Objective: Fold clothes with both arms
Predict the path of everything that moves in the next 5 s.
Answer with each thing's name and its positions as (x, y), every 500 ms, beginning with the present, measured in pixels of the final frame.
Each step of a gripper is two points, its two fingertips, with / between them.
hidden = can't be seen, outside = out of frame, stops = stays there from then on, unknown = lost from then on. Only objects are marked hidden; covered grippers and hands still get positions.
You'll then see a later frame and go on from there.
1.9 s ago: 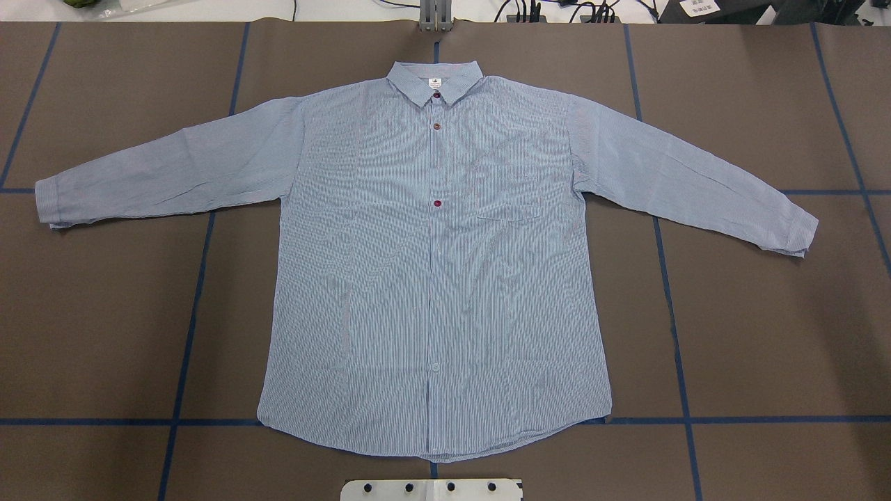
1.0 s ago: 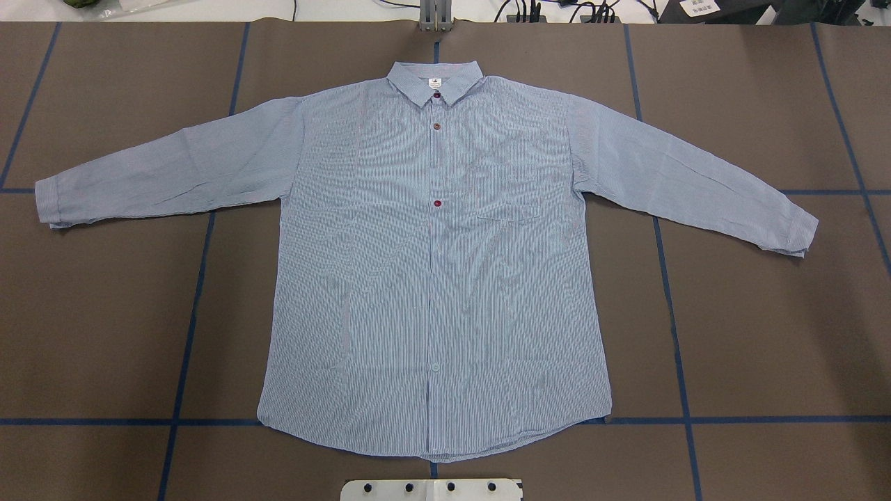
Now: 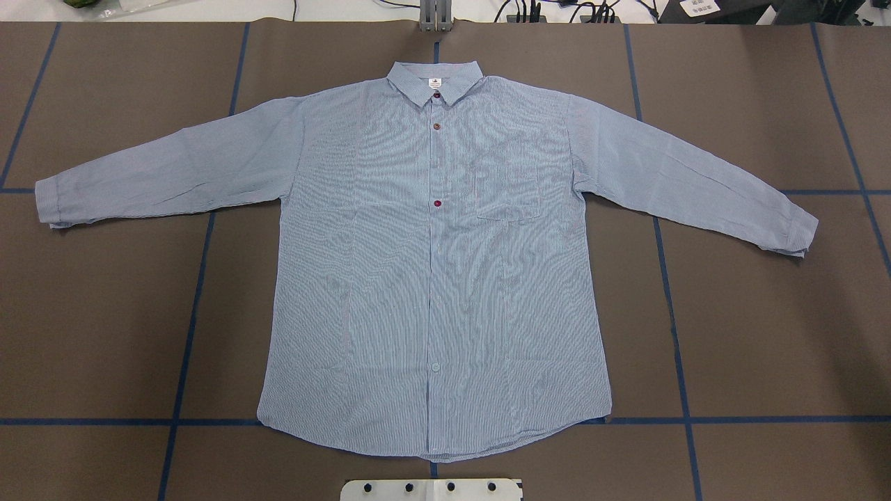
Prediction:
light blue striped shirt: (433, 249) (433, 249) (433, 249) (433, 249) (433, 249) (433, 249) (433, 249) (431, 249) (421, 250) (406, 254) (402, 256)
robot's right gripper: outside (868, 202)/outside (828, 216)/(873, 224) (807, 230)/(844, 238) (803, 241)/(834, 247) (799, 245)/(826, 249) (809, 246)/(810, 246) (781, 208)/(781, 208) (634, 117)/(635, 117) (483, 82)/(483, 82) (407, 116)/(408, 116)

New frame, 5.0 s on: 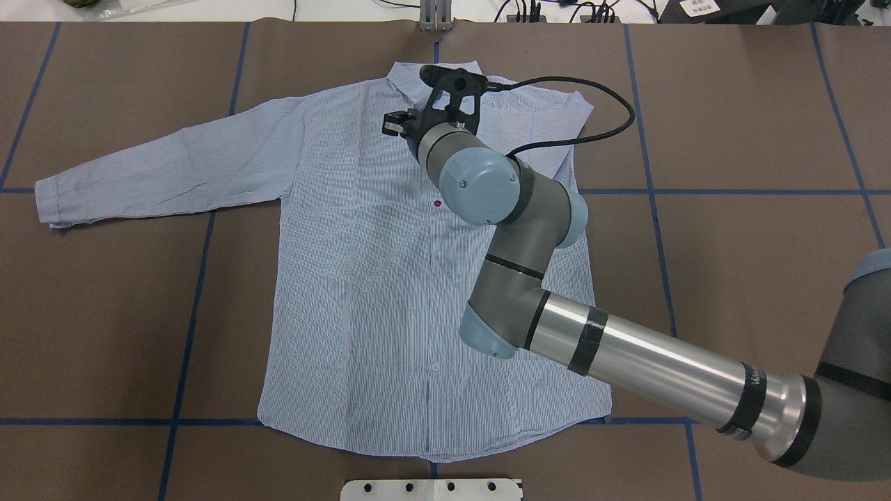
robot's left gripper: outside outside outside outside outside outside outside outside/(12, 199) (20, 205)/(48, 209) (43, 205)/(64, 208) (56, 206)/(66, 207)
robot's right gripper: (410, 115)/(410, 115) (382, 148)/(382, 148) (358, 192)/(359, 192) (337, 200)/(360, 198) (346, 163)/(399, 163) (459, 84)/(518, 87) (658, 81)/(717, 73) (791, 95)/(845, 86) (818, 101)/(871, 92) stops

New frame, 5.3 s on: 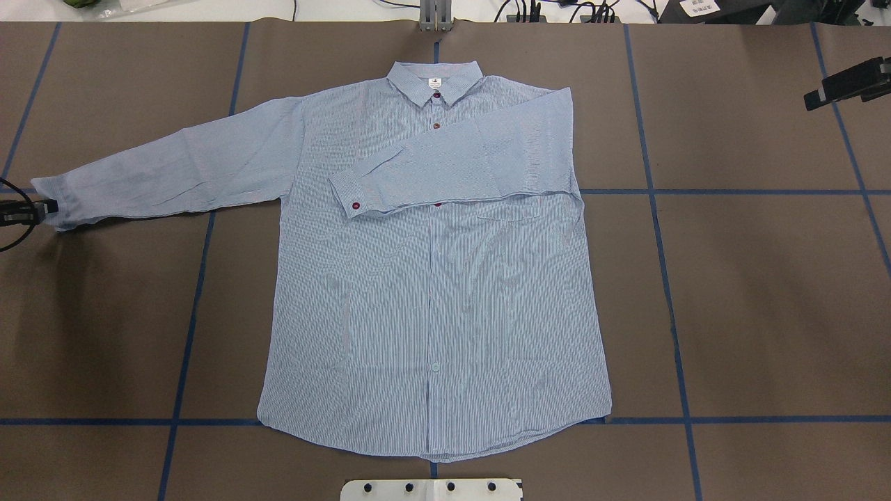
light blue striped shirt: (402, 256) (408, 256) (417, 258) (428, 263) stops
robot's left gripper: (67, 204)/(68, 204) (103, 184)/(103, 184) (206, 124)/(206, 124) (380, 140)/(380, 140) (458, 163)/(459, 163) (483, 193)/(483, 193) (499, 207)/(516, 210) (458, 214)/(505, 229) (366, 243)/(413, 261) (269, 287)/(315, 302) (249, 347)/(297, 354)
robot's right gripper: (818, 98)/(871, 90) (818, 98)/(871, 90) (817, 99)/(871, 91) (818, 100)/(871, 92) (818, 101)/(871, 93) (818, 101)/(871, 94) (817, 100)/(871, 93) (774, 114)/(830, 113) (680, 209)/(740, 215) (630, 314)/(691, 322) (627, 340)/(688, 348)

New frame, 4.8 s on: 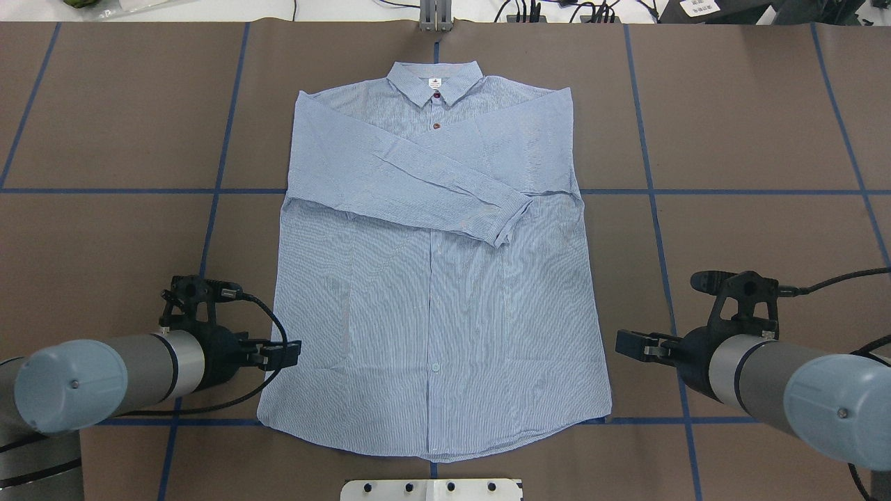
robot's left gripper: (253, 331)/(301, 340) (245, 369)/(288, 372) (255, 393)/(280, 396) (257, 399)/(280, 401) (259, 403)/(278, 405) (270, 412)/(271, 412) (276, 416)/(276, 416) (290, 415)/(290, 415) stops
robot's right gripper: (627, 338)/(688, 346) (626, 340)/(687, 348) (626, 340)/(687, 348) (625, 342)/(686, 349) (625, 343)/(686, 350) (624, 344)/(685, 351) (623, 351)/(684, 358) (609, 372)/(667, 384) (602, 388)/(637, 397) (608, 395)/(634, 400) (608, 405)/(634, 409)

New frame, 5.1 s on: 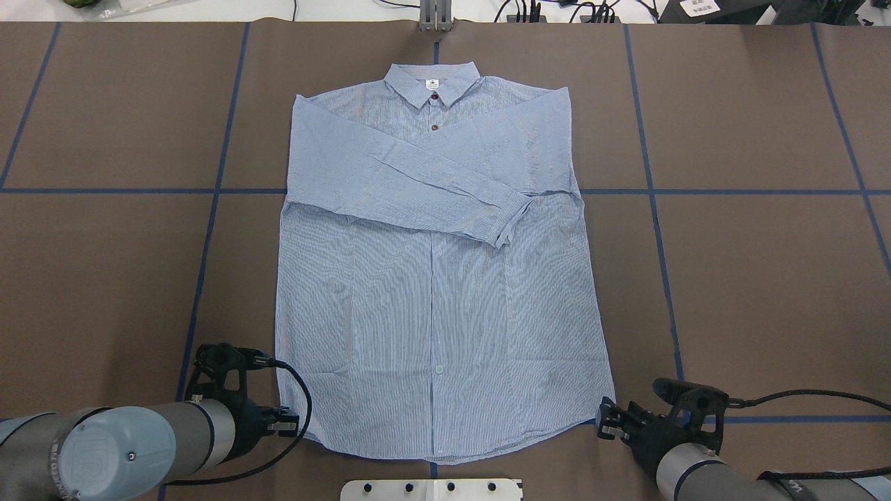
light blue striped shirt: (436, 271) (436, 271) (436, 271) (436, 271) (437, 273) (436, 276) (428, 276) (420, 277) (418, 240) (418, 233) (412, 225)
robot's left gripper: (287, 412)/(288, 412) (287, 412)/(287, 412) (286, 412)/(286, 413) (286, 412)/(286, 413) (289, 412)/(289, 412) (265, 425)/(266, 425) (206, 442)/(206, 442) (254, 312)/(254, 312) (258, 193)/(258, 193) (268, 155)/(269, 155) (279, 156)/(279, 156)
robot's right gripper: (609, 407)/(634, 411) (615, 411)/(633, 413) (611, 415)/(625, 416) (609, 418)/(617, 419) (615, 409)/(615, 409) (632, 418)/(632, 418) (652, 405)/(652, 405) (594, 298)/(594, 298) (576, 191)/(576, 191) (553, 144)/(553, 144) (547, 132)/(547, 132)

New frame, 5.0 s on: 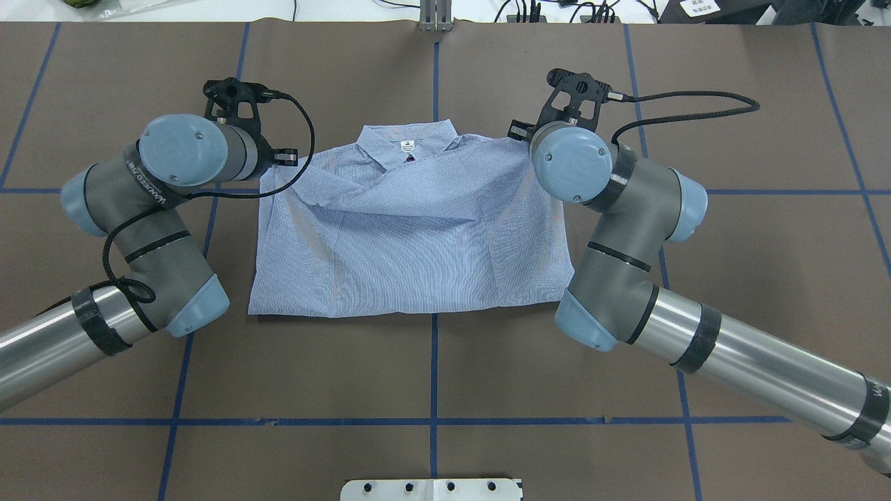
light blue striped shirt: (412, 225) (413, 220) (413, 214) (412, 213) (412, 213) (412, 213) (412, 213) (412, 213) (403, 212) (393, 210) (383, 209)
robot's left gripper: (279, 156)/(279, 156) (272, 149)/(272, 149) (264, 142)/(264, 142) (249, 133)/(270, 142) (229, 142)/(272, 163) (218, 220)/(258, 237) (233, 271)/(274, 284) (251, 288)/(282, 296) (269, 294)/(269, 294) (245, 293)/(246, 293) (220, 219)/(220, 219)
robot's right gripper: (546, 133)/(546, 133) (562, 116)/(562, 116) (562, 117)/(562, 117) (551, 117)/(568, 121) (536, 116)/(584, 129) (532, 120)/(582, 133) (529, 124)/(579, 137) (528, 127)/(577, 139) (528, 129)/(578, 142) (526, 133)/(575, 145) (518, 141)/(567, 154)

